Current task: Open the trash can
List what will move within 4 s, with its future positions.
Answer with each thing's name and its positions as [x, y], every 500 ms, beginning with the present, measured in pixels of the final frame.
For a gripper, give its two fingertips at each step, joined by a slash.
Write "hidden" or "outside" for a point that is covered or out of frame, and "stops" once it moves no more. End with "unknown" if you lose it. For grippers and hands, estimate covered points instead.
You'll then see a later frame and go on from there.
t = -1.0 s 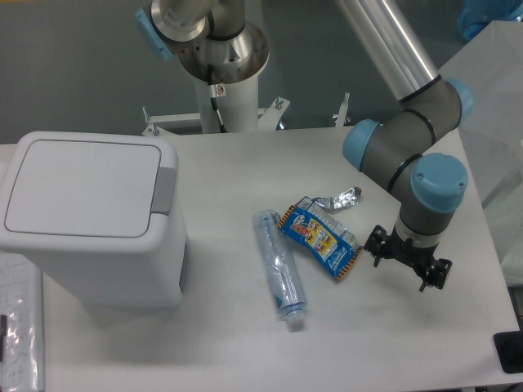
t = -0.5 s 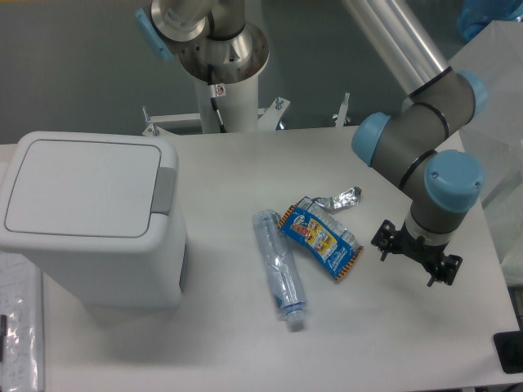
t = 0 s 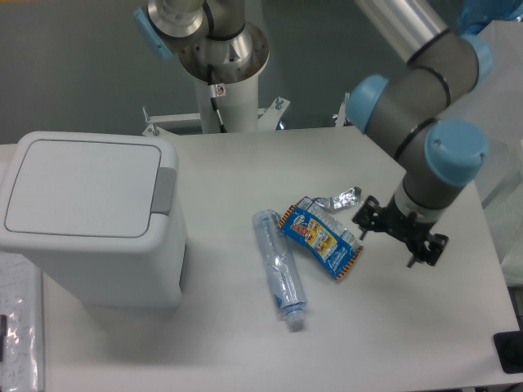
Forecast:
white trash can lid: [83, 188] [83, 188] [83, 188] [83, 188] [65, 177] [37, 162] [21, 154] [19, 156] [16, 158]
gripper: [411, 263]/[367, 237] [367, 259]/[320, 234] [297, 252]/[246, 224] [242, 232]/[188, 200] [216, 222]/[165, 189] [211, 231]/[162, 198] [212, 230]/[161, 199] [287, 253]/[231, 228] [393, 279]/[339, 265]

